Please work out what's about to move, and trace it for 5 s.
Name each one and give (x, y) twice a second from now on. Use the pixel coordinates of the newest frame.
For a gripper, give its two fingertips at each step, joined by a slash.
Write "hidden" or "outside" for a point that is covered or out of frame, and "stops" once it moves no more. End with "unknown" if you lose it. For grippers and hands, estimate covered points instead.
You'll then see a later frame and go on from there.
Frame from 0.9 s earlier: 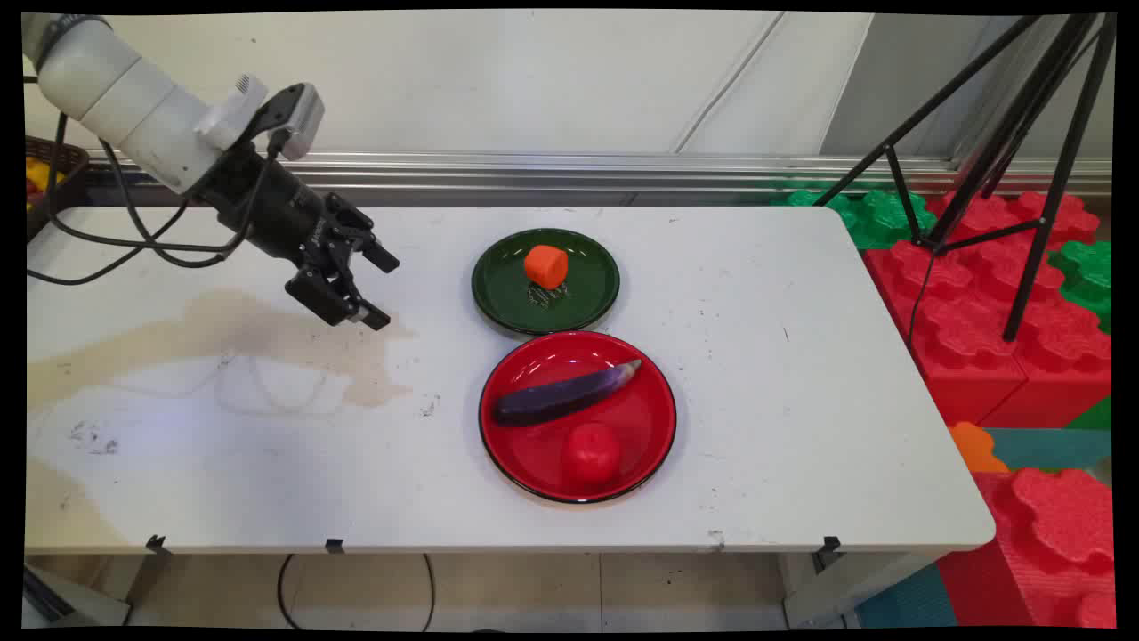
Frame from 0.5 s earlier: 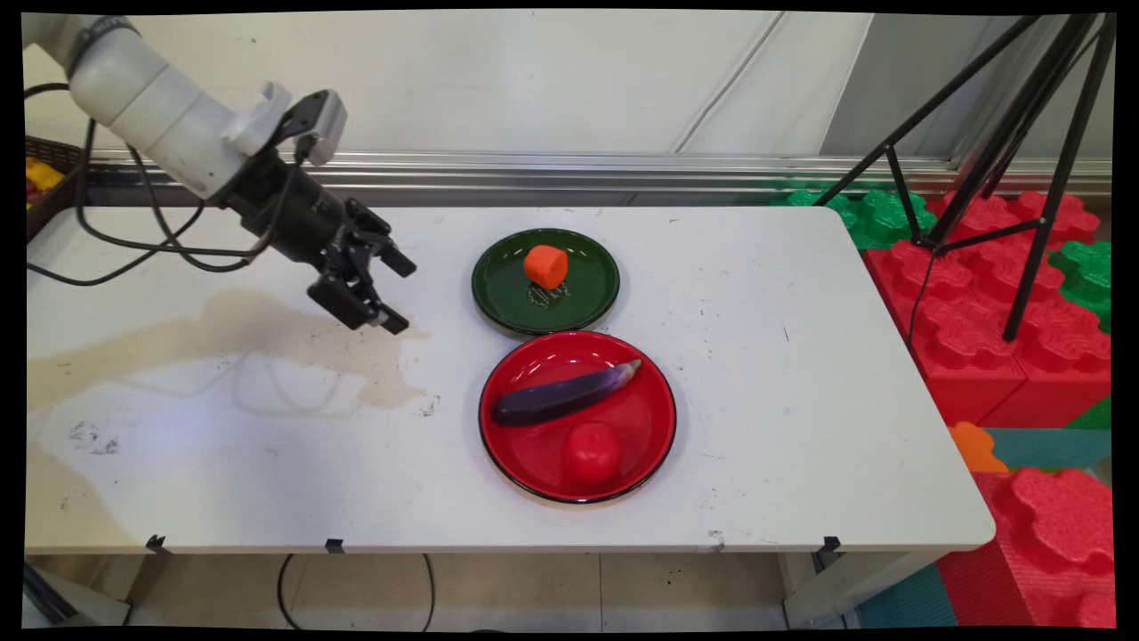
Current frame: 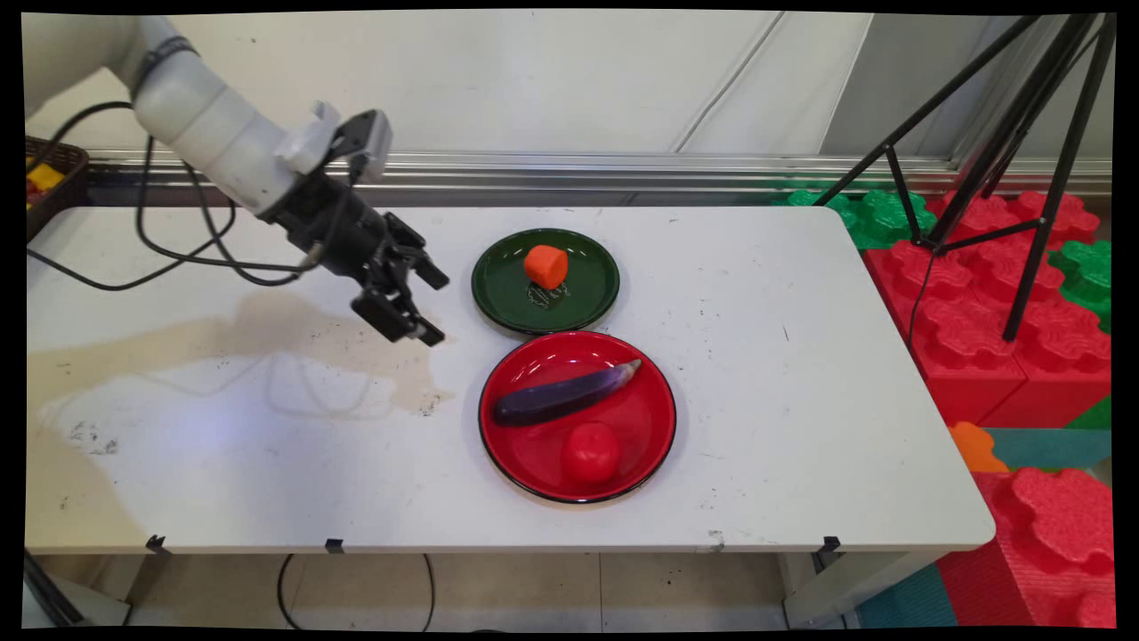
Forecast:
purple eggplant: (562, 397) (562, 397) (562, 397) (562, 397) (562, 397) (567, 399) (570, 398) (564, 387) (536, 363) (481, 342) (413, 341)
black robot gripper: (440, 340)/(445, 283) (471, 360)/(473, 301) (498, 392)/(501, 332) (516, 415)/(518, 353) (525, 425)/(526, 364) (529, 423)/(530, 378) (529, 415)/(532, 386) (522, 406)/(527, 376) (492, 383)/(497, 353) (433, 358)/(441, 328) (364, 352)/(372, 322)

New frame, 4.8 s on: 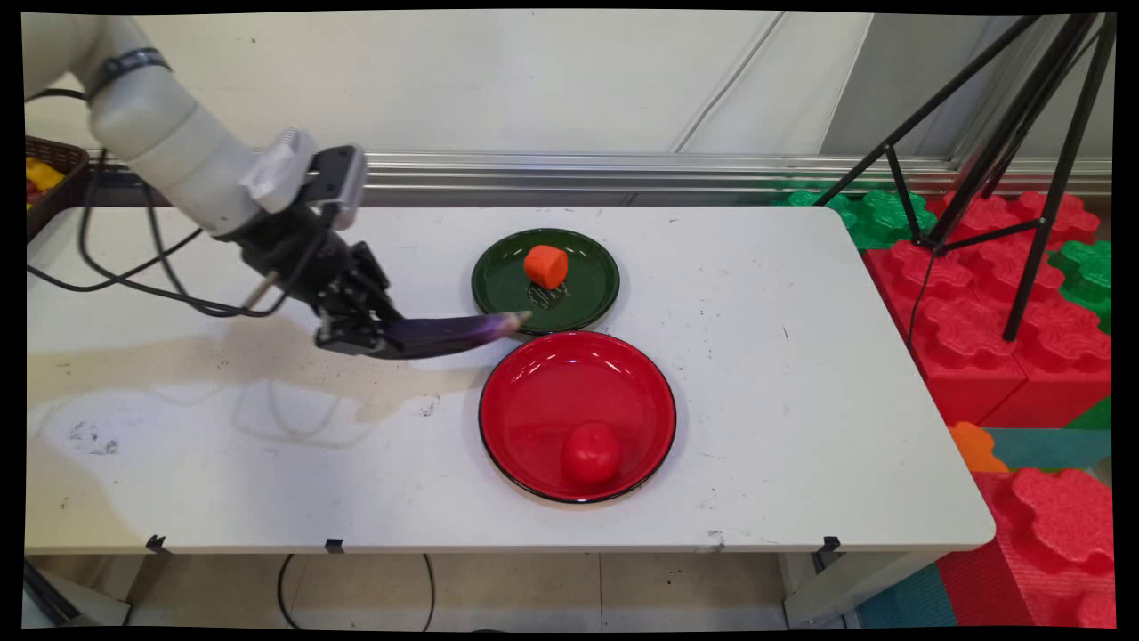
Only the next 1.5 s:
purple eggplant: (436, 337) (378, 347) (367, 360) (361, 373)
black robot gripper: (386, 349)/(395, 319) (330, 357)/(338, 327) (316, 373)/(329, 333) (306, 390)/(323, 339)

